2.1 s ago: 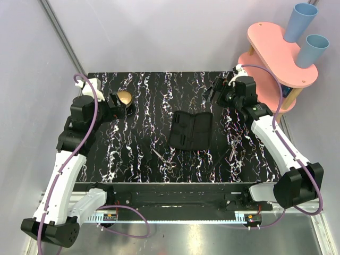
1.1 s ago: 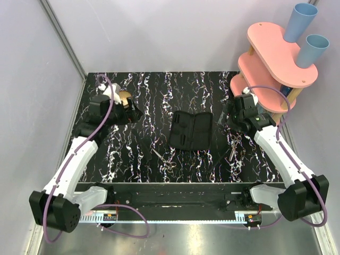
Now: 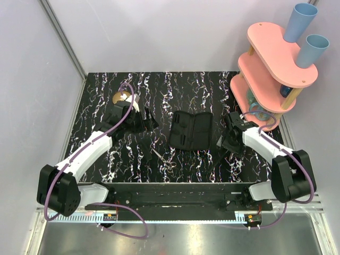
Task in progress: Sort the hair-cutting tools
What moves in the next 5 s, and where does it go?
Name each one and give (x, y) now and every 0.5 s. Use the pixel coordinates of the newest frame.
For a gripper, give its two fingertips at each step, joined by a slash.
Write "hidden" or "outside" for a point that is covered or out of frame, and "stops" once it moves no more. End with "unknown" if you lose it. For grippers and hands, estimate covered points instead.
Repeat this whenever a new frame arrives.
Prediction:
left gripper: (154, 129)/(158, 124) (152, 130)/(156, 125) (151, 130)/(155, 125) (150, 130)/(154, 125) (150, 130)/(154, 125) (153, 130)/(156, 126) (158, 131)/(161, 126) (167, 132)/(170, 129) (176, 135)/(179, 132) (180, 136)/(182, 133) (180, 136)/(182, 133)

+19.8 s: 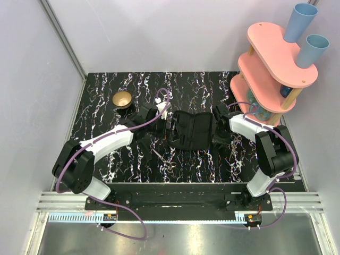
left gripper: (177, 141)/(180, 138) (178, 141)/(180, 138) (178, 141)/(180, 138) (178, 141)/(180, 138) (178, 141)/(180, 138) (179, 142)/(181, 139) (179, 142)/(181, 140) (179, 142)/(181, 140) (179, 142)/(181, 140) (181, 143)/(183, 140) (185, 141)/(187, 138)
right gripper: (212, 142)/(220, 145) (210, 142)/(220, 146) (210, 143)/(220, 147) (211, 144)/(219, 147) (211, 144)/(219, 147) (210, 144)/(220, 148) (208, 147)/(219, 150) (209, 148)/(219, 151) (210, 149)/(219, 151) (213, 148)/(220, 150) (214, 141)/(218, 142)

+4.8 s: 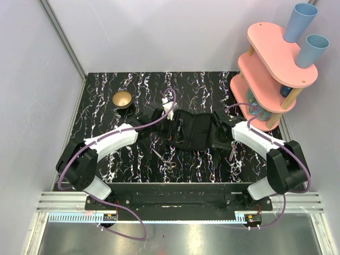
black comb: (217, 155) (211, 136) (208, 114) (209, 105) (199, 102) (188, 103) (183, 119) (182, 123) (182, 125) (184, 121) (202, 119)
left gripper: (182, 143)/(184, 140) (190, 137)/(192, 134) (199, 131)/(201, 127) (202, 129)/(203, 126) (191, 126)/(192, 123) (178, 124)/(179, 122) (171, 137)/(172, 135) (169, 141)/(170, 139) (170, 142)/(171, 140) (168, 139)/(171, 135) (167, 133)/(169, 128)
right gripper: (215, 147)/(220, 148) (210, 127)/(215, 130) (206, 114)/(210, 117) (205, 112)/(208, 115) (205, 101)/(209, 105) (203, 89)/(206, 94) (196, 98)/(197, 102) (191, 106)/(192, 111) (188, 114)/(189, 116) (188, 112)/(190, 114) (207, 110)/(210, 112)

